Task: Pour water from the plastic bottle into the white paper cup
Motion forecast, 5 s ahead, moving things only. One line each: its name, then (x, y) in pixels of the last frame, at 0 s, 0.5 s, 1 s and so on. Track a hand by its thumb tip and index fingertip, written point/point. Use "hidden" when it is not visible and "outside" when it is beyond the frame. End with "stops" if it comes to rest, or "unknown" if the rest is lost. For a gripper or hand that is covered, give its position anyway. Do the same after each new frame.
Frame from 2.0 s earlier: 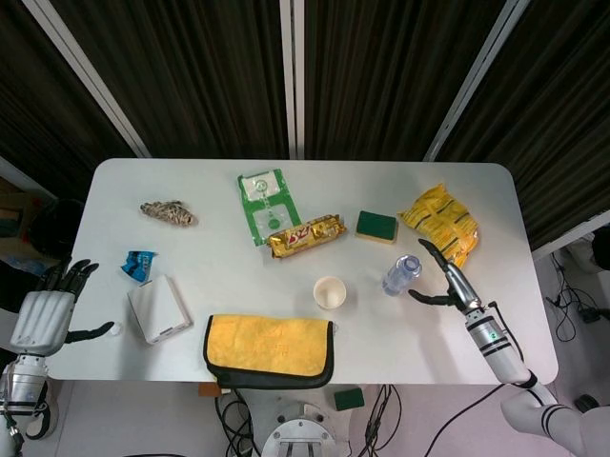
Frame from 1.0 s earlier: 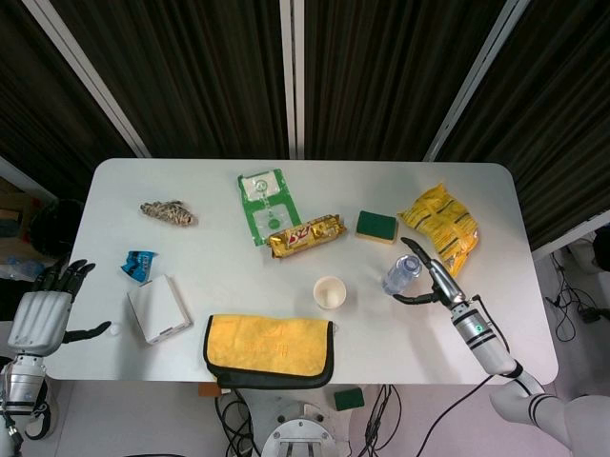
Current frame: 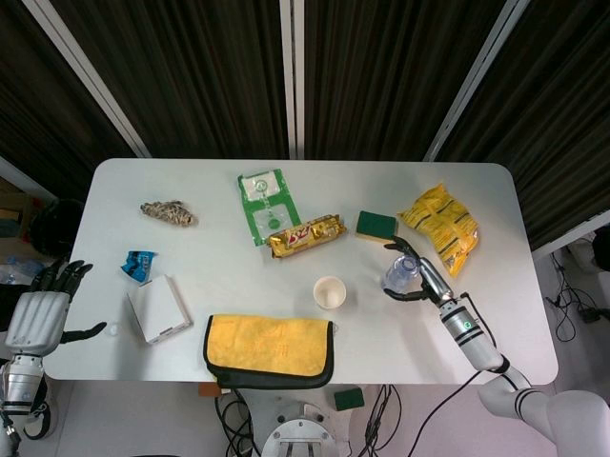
clear plastic water bottle: (400, 275) (400, 275) (402, 277) (412, 270) (424, 258) (411, 253) (394, 261) (378, 263) (369, 263) (365, 261) (365, 258)
left robot hand: (106, 323)/(92, 265) (102, 325)/(89, 266) (100, 326)/(88, 267) (100, 326)/(88, 268) (100, 326)/(88, 268) (98, 326)/(86, 267) (94, 326)/(80, 268) stops
right robot hand: (384, 289)/(384, 246) (383, 283)/(379, 256) (384, 278)/(383, 267) (394, 271)/(396, 265) (402, 260)/(406, 253) (389, 261)/(392, 249) (381, 277)/(376, 251) (372, 280)/(359, 252) (366, 278)/(353, 252) (363, 278)/(346, 253) (362, 277)/(342, 251)

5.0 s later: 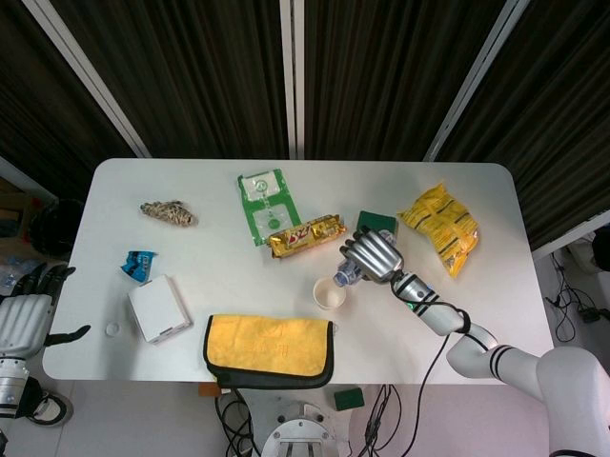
clear plastic water bottle: (365, 258) (364, 257) (362, 255) (361, 254) (362, 253) (364, 253) (366, 254) (375, 254) (394, 251) (398, 257) (396, 263)
left robot hand: (90, 326)/(75, 268) (90, 327)/(75, 268) (91, 328)/(76, 269) (91, 328)/(77, 269) (90, 328)/(75, 269) (90, 328)/(75, 269) (90, 328)/(76, 270) (93, 329)/(79, 271) (96, 330)/(84, 272) stops
right robot hand: (362, 277)/(342, 251) (360, 275)/(338, 251) (357, 273)/(334, 251) (356, 272)/(333, 251) (358, 272)/(334, 251) (360, 272)/(336, 250) (362, 274)/(339, 248) (365, 271)/(354, 247) (374, 257)/(379, 249) (378, 260)/(382, 255) (377, 264)/(380, 259)

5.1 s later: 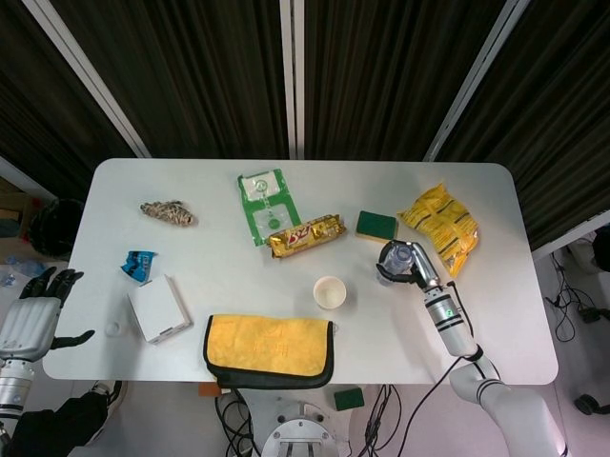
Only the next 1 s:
right robot hand: (376, 265)/(379, 260) (374, 269)/(377, 262) (373, 285)/(373, 241)

